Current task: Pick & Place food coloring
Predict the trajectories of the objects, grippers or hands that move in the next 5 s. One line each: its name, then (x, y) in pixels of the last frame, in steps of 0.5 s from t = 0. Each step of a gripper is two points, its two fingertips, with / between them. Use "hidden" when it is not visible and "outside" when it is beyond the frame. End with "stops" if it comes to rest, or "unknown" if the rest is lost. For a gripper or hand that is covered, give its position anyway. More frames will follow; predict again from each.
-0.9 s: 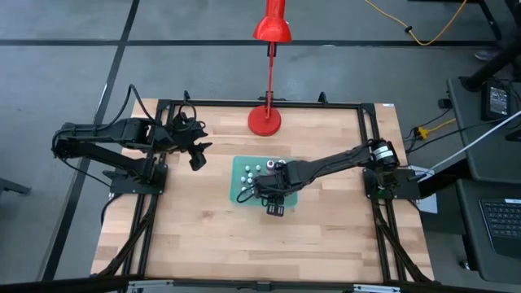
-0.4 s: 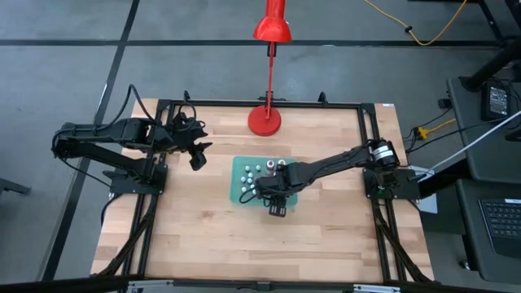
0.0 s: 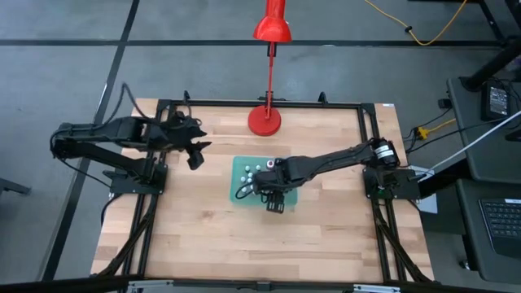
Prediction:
robot's left gripper: (207, 135)/(211, 143) (183, 134)/(183, 134) (196, 164)/(196, 164) (201, 159)/(201, 159) (207, 156)/(207, 156) (210, 163)/(210, 163) stops
robot's right gripper: (271, 196)/(274, 184) (297, 137)/(297, 137) (308, 137)/(308, 137) (307, 146)/(307, 146) (311, 151)/(311, 151) (317, 155)/(317, 155) (335, 154)/(335, 154) (327, 166)/(327, 166) (322, 167)/(322, 166) stops

